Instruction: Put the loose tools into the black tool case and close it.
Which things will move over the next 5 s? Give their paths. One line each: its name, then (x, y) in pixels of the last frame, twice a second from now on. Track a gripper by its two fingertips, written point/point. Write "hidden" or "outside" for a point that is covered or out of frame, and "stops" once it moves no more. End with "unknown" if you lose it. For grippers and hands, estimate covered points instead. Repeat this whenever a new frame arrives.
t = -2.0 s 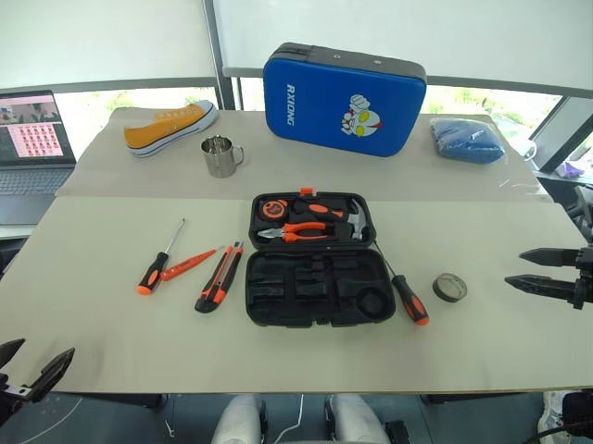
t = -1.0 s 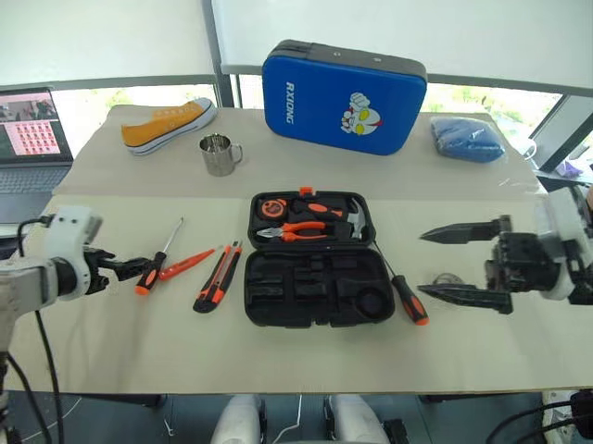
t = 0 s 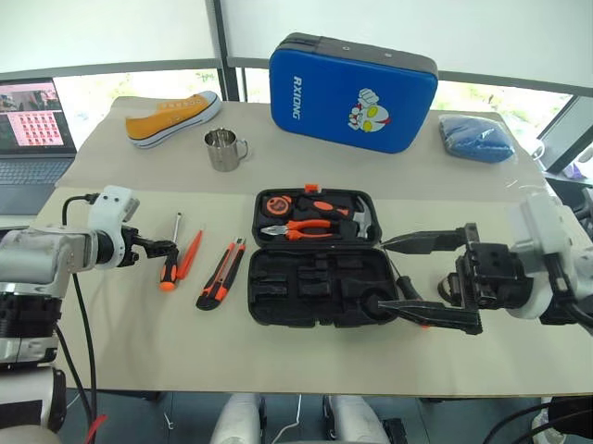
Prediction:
black and orange flathead screwdriver: (171, 259) (179, 259) (162, 238) (145, 217) (207, 223) (298, 257) (306, 255) (302, 257) stops
orange voltage tester pen: (190, 253) (201, 253) (202, 253) (203, 252) (204, 250) (202, 252) hidden hidden hidden (205, 252) (205, 252)
left gripper: (169, 250)/(177, 246) (181, 253)/(190, 252) (164, 231)/(173, 232) (147, 210)/(157, 212) (214, 215)/(218, 220) (306, 253)/(303, 262) (313, 250)/(309, 260) (309, 252)/(305, 261) (309, 252)/(305, 260) (309, 252)/(305, 259) (300, 241)/(298, 255)
right gripper: (380, 245)/(378, 303) (377, 245)/(373, 302) (380, 243)/(375, 300) (383, 241)/(376, 298) (394, 247)/(382, 299) (412, 258)/(392, 301) (418, 251)/(393, 293) (418, 247)/(393, 288) (417, 246)/(392, 288) (416, 245)/(391, 287) (450, 272)/(419, 305)

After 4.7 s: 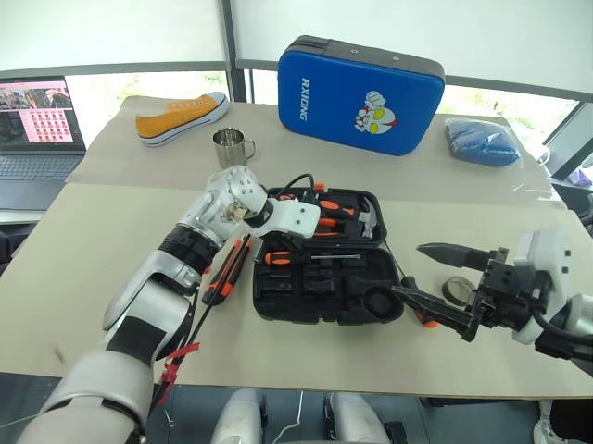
black and orange Phillips screwdriver: (412, 292) (411, 291) (410, 290) (413, 285) (419, 279) (405, 237) (346, 255) (335, 266) (343, 266) stops
left gripper: (309, 253)/(305, 259) (295, 234)/(293, 253) (281, 215)/(281, 247) (279, 217)/(276, 263) (280, 216)/(279, 263) (275, 220)/(275, 267) (249, 243)/(247, 293) (243, 243)/(243, 294) (244, 241)/(245, 292) (244, 238)/(246, 289) (244, 238)/(246, 287)
right gripper: (416, 247)/(391, 288) (472, 289)/(438, 317) (528, 330)/(485, 346) (502, 324)/(467, 336) (463, 302)/(439, 311) (427, 249)/(412, 262) (367, 252)/(365, 266) (354, 258)/(356, 273) (359, 258)/(362, 274) (360, 246)/(359, 274) (344, 251)/(342, 271)

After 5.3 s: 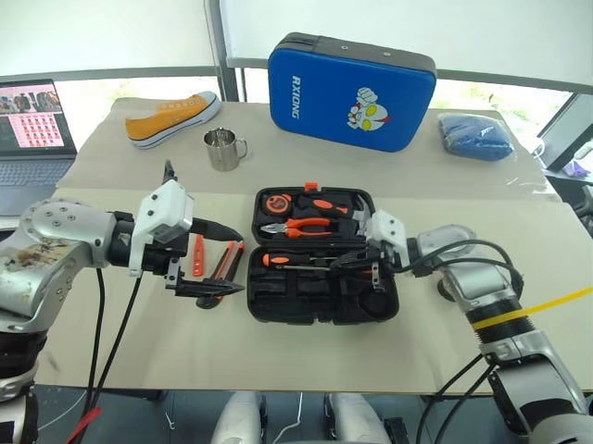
orange voltage tester pen: (198, 253) (196, 255) (196, 254) (195, 254) (195, 254) (194, 253) (199, 247) (236, 229) (284, 277) (293, 277) (290, 278)
left gripper: (244, 239)/(246, 288) (242, 238)/(244, 287) (112, 283)/(141, 314) (144, 268)/(172, 286) (175, 252)/(203, 258) (190, 247)/(208, 248) (198, 242)/(208, 243) (234, 224)/(239, 232) (281, 269)/(278, 282) (291, 272)/(289, 284) (286, 272)/(284, 283)
right gripper: (329, 264)/(330, 269) (321, 265)/(322, 270) (346, 227)/(347, 268) (338, 234)/(335, 280) (331, 240)/(324, 292) (329, 244)/(320, 298) (336, 252)/(327, 310) (352, 276)/(346, 332) (357, 272)/(346, 327) (355, 268)/(337, 319) (356, 259)/(338, 311)

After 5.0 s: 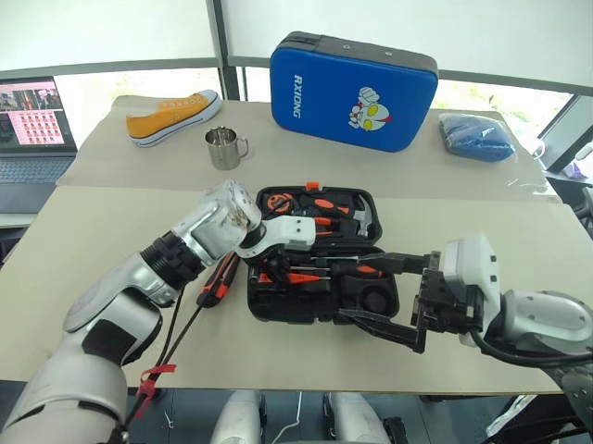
left gripper: (286, 272)/(284, 283) (296, 245)/(294, 262) (304, 257)/(296, 261) (301, 272)/(296, 276) (300, 270)/(296, 275) (303, 271)/(298, 276) (303, 271)/(298, 276) (305, 275)/(301, 279) (251, 265)/(255, 279) (160, 249)/(181, 276) (182, 247)/(208, 268)
right gripper: (356, 259)/(338, 311) (359, 261)/(342, 306) (365, 260)/(349, 305) (366, 255)/(349, 298) (361, 257)/(345, 300) (367, 255)/(350, 296) (367, 255)/(350, 296) (366, 256)/(349, 296) (354, 255)/(340, 297) (335, 254)/(329, 298) (333, 262)/(327, 310)

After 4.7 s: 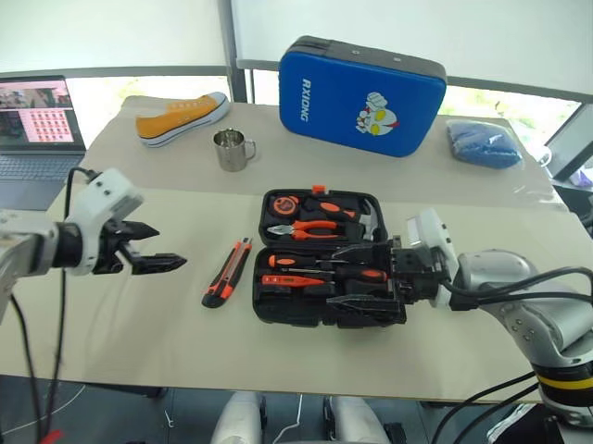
orange and black utility knife: (227, 274) (225, 273) (220, 271) (238, 250) (284, 250) (305, 304) (307, 302) (305, 302) (307, 303) stops
left gripper: (160, 232)/(187, 260) (197, 256)/(222, 274) (217, 268)/(236, 278) (235, 247)/(244, 259) (274, 247)/(280, 266) (291, 299)/(293, 315) (293, 294)/(299, 315) (286, 290)/(291, 308) (286, 288)/(281, 293) (293, 288)/(287, 293) (312, 291)/(306, 297)
right gripper: (332, 255)/(326, 300) (335, 266)/(327, 316) (335, 270)/(326, 324) (338, 269)/(330, 322) (353, 278)/(344, 329) (365, 285)/(353, 333) (364, 280)/(351, 329) (364, 275)/(349, 323) (364, 275)/(349, 322) (364, 276)/(349, 323) (365, 279)/(350, 328)

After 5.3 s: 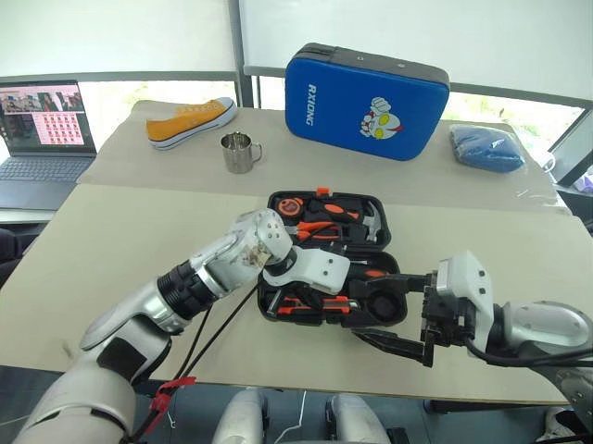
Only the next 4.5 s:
black electrical tape roll: hidden (461, 292) (455, 290) (459, 291) (433, 294) (385, 295) (381, 297) (357, 281) (361, 282) (391, 294)
left gripper: (322, 303)/(317, 309) (321, 232)/(320, 244) (275, 221)/(272, 269) (283, 228)/(281, 279) (286, 226)/(284, 278) (288, 232)/(286, 286) (283, 232)/(281, 284) (276, 231)/(276, 279) stops
right gripper: (365, 282)/(351, 331) (423, 289)/(402, 327) (541, 279)/(512, 311) (455, 286)/(439, 311) (425, 295)/(419, 302) (380, 295)/(377, 308) (381, 286)/(373, 312) (384, 260)/(368, 293) (357, 278)/(349, 310) (380, 299)/(374, 314)

